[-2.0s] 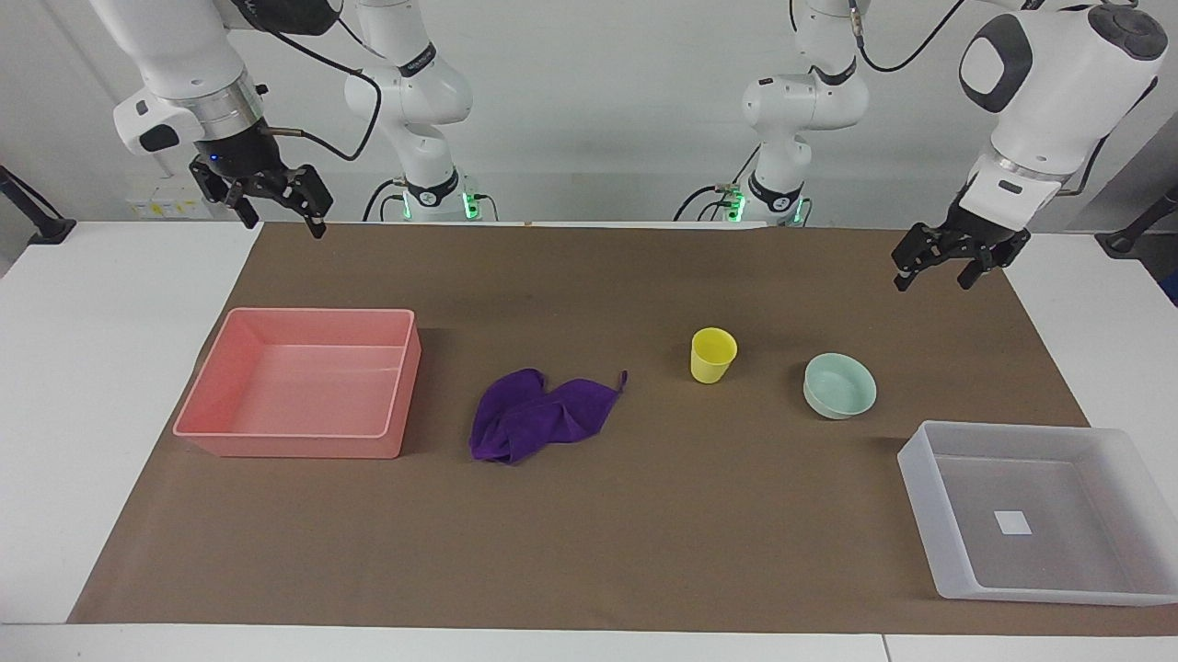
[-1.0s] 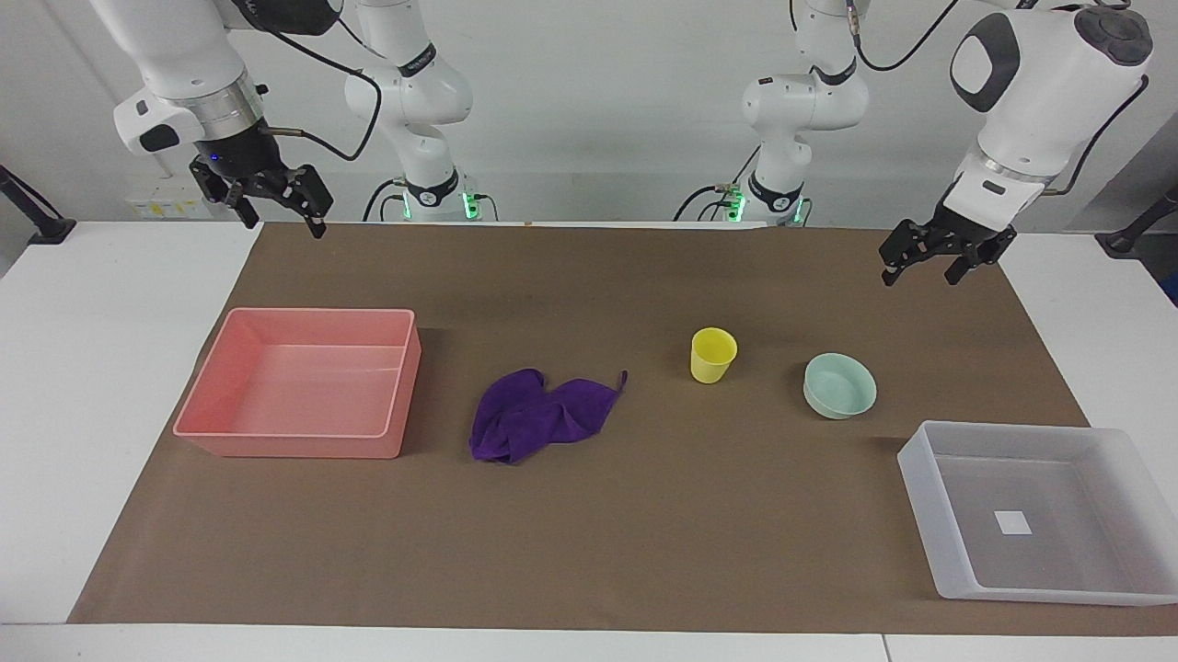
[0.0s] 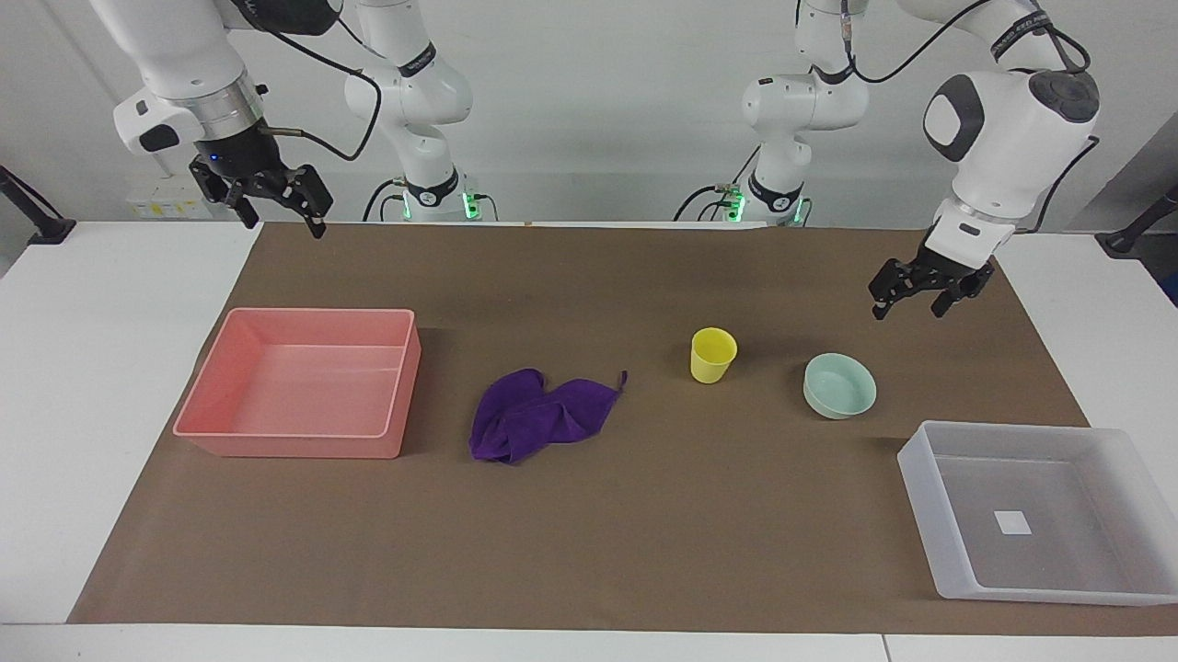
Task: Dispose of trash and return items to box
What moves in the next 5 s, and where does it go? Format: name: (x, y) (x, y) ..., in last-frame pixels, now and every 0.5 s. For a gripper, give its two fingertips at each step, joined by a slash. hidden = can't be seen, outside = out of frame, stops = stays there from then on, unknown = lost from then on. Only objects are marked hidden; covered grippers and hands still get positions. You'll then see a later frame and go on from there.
mint green bowl: (839, 386) (839, 386) (839, 386) (839, 386) (832, 385) (856, 379) (940, 397) (1007, 449) (1027, 498) (1018, 511) (1009, 510)
robot's left gripper: (881, 316)/(936, 313) (851, 344)/(901, 341) (841, 368)/(888, 365) (834, 385)/(875, 383) (855, 390)/(857, 389) (885, 386)/(888, 386) (975, 397)/(978, 396) (1047, 445)/(1049, 444) (1059, 505)/(1062, 505) (1046, 511)/(1048, 511) (1035, 513)/(1037, 513)
robot's right gripper: (255, 223)/(318, 233) (255, 223)/(318, 233) (255, 223)/(318, 233) (255, 223)/(318, 233) (255, 223)/(318, 233) (258, 215)/(320, 224) (295, 271)/(359, 275) (403, 368)/(462, 370) (458, 416)/(513, 415) (485, 430)/(537, 426) (501, 435)/(536, 432)

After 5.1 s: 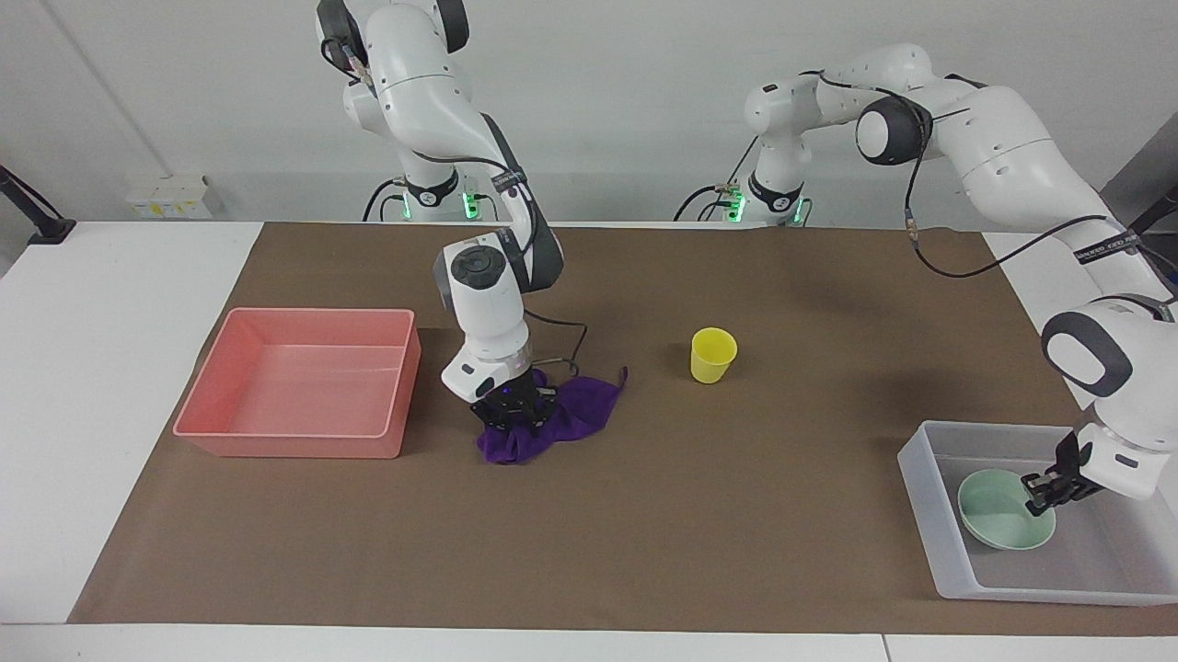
purple cloth: (547, 416) (535, 406) (497, 370) (432, 325) (330, 325) (282, 346) (311, 373) (328, 381) stops
yellow cup: (712, 355) (712, 355) (712, 355) (712, 355) (712, 355) (712, 355) (712, 355) (714, 357) (729, 367) (785, 391) (886, 425)
robot's left gripper: (1036, 511)/(1039, 511) (1032, 504)/(1081, 498) (978, 451)/(1040, 451) (828, 391)/(885, 395) (750, 378)/(802, 381) (719, 356)/(769, 361) (719, 361)/(765, 364) (724, 366)/(739, 367) (735, 370)/(737, 370) (798, 394)/(801, 394) (907, 429)/(909, 429)
robot's right gripper: (509, 435)/(534, 433) (516, 425)/(520, 425) (494, 363)/(497, 363) (426, 308)/(430, 308) (298, 305)/(302, 305) (263, 337)/(268, 337) (299, 364)/(303, 364) (311, 383)/(326, 384) (284, 380)/(337, 383) (259, 340)/(318, 344) (302, 307)/(362, 311)

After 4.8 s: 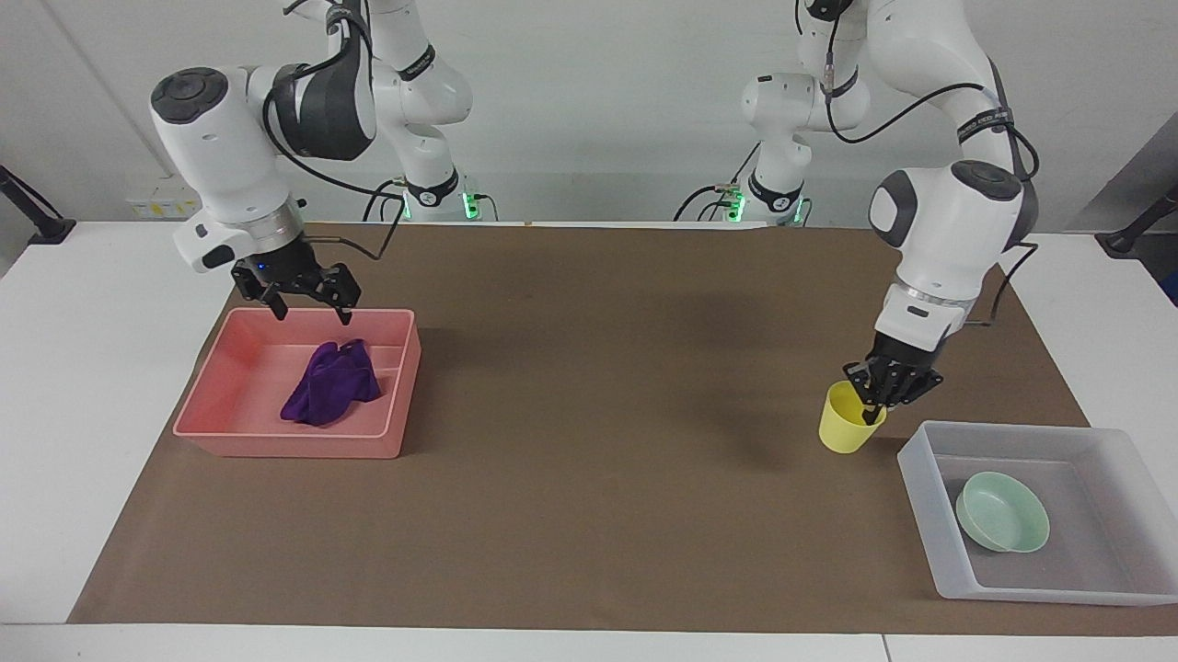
yellow cup: (849, 417) (952, 444) (1006, 474) (1032, 491) (1023, 493) (1007, 497) stops
robot's left gripper: (870, 421)/(873, 421) (982, 444)/(984, 443) (1028, 479)/(1030, 479) (1055, 491)/(1057, 490) (1044, 494)/(1046, 494) (1024, 497)/(1026, 497) (1020, 496)/(1049, 489) (1024, 471)/(1084, 468) (935, 399)/(1001, 404) (865, 339)/(929, 344) (878, 295)/(944, 300)
robot's right gripper: (284, 315)/(344, 320) (283, 264)/(346, 269) (252, 220)/(318, 227) stops

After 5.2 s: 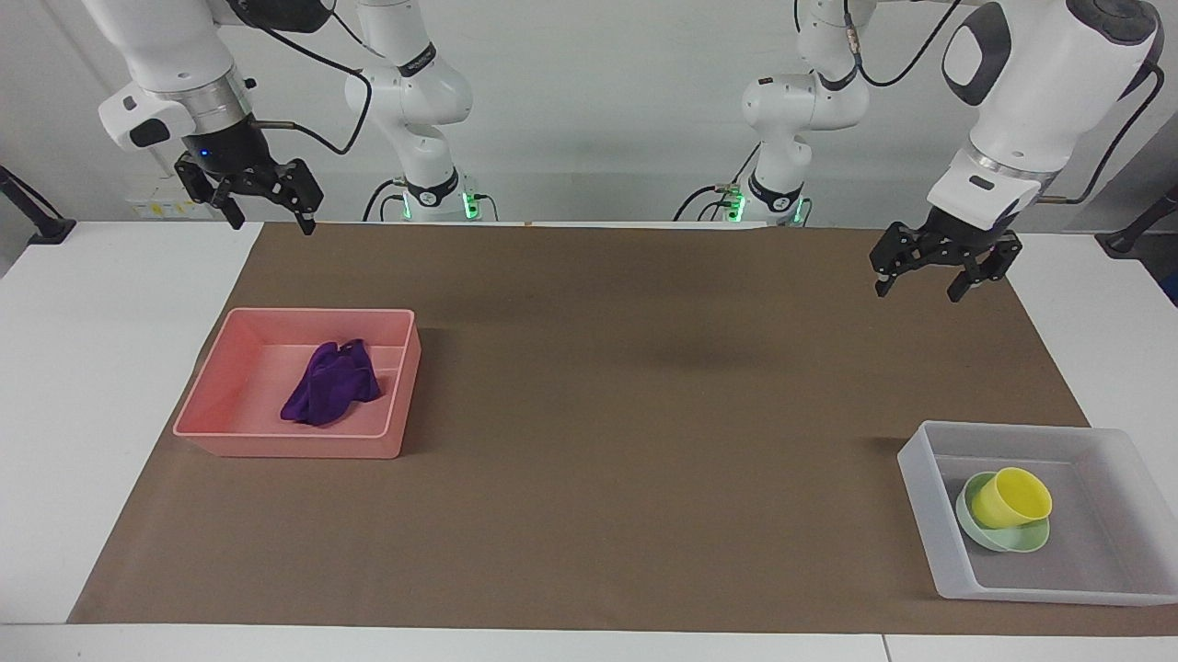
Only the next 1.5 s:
robot's left gripper: (886, 291)/(952, 296) (915, 275)/(985, 281) (905, 249)/(973, 255) (889, 244)/(956, 250)

